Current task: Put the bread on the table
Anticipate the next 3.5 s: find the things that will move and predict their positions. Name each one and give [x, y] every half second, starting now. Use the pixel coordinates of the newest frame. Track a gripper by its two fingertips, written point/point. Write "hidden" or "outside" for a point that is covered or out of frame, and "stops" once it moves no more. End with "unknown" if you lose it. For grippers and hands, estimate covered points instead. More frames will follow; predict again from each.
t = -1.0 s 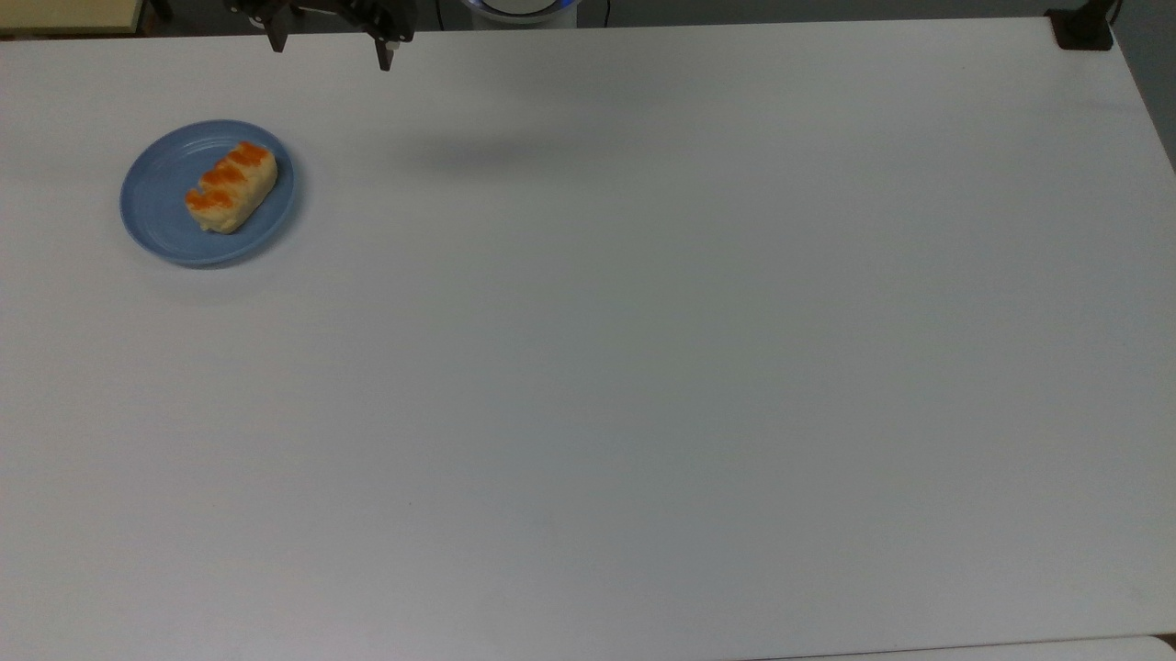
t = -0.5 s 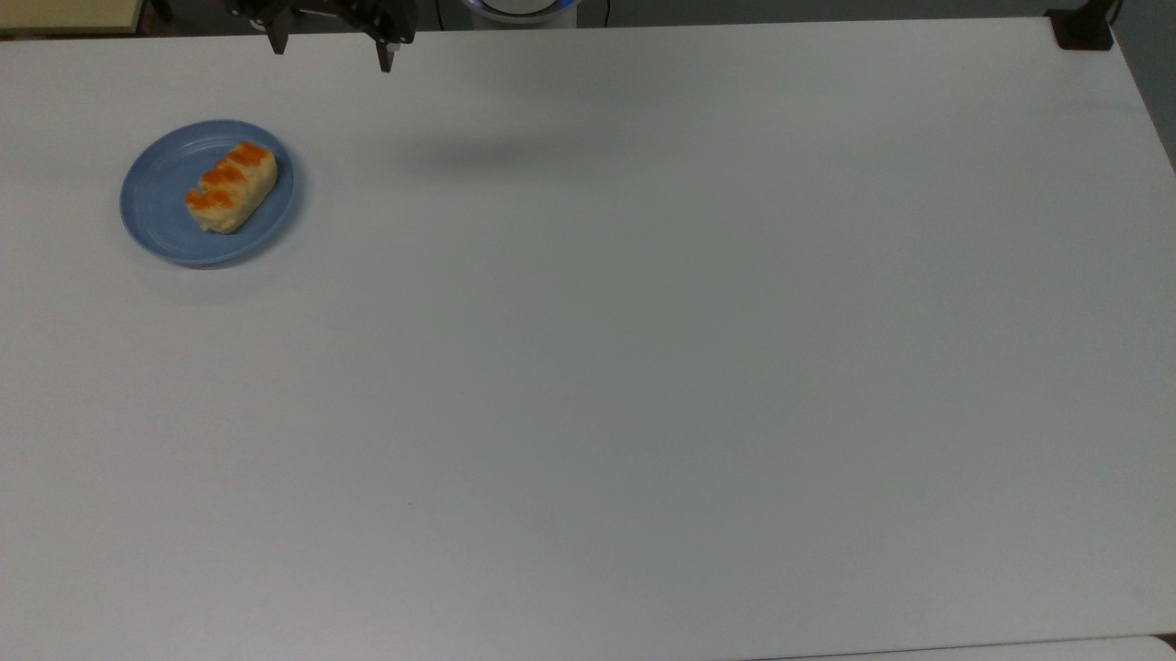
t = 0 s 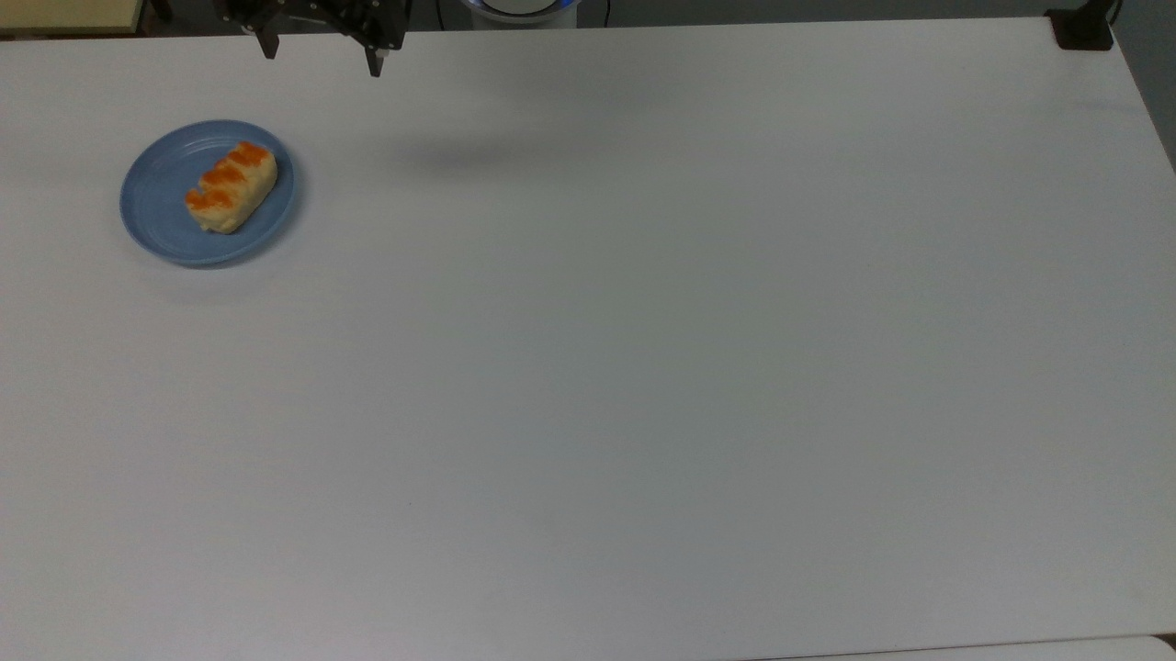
toasted bread roll: [232, 187] [232, 187] [232, 187] [230, 191] [183, 194] [148, 273] [171, 363] [173, 369]
gripper: [276, 52]/[371, 69] [204, 121]/[286, 143] [183, 163]/[256, 189] [216, 184]/[253, 197] [177, 189]/[201, 193] [134, 270]/[167, 275] [150, 365]/[203, 372] [99, 296]/[194, 321]

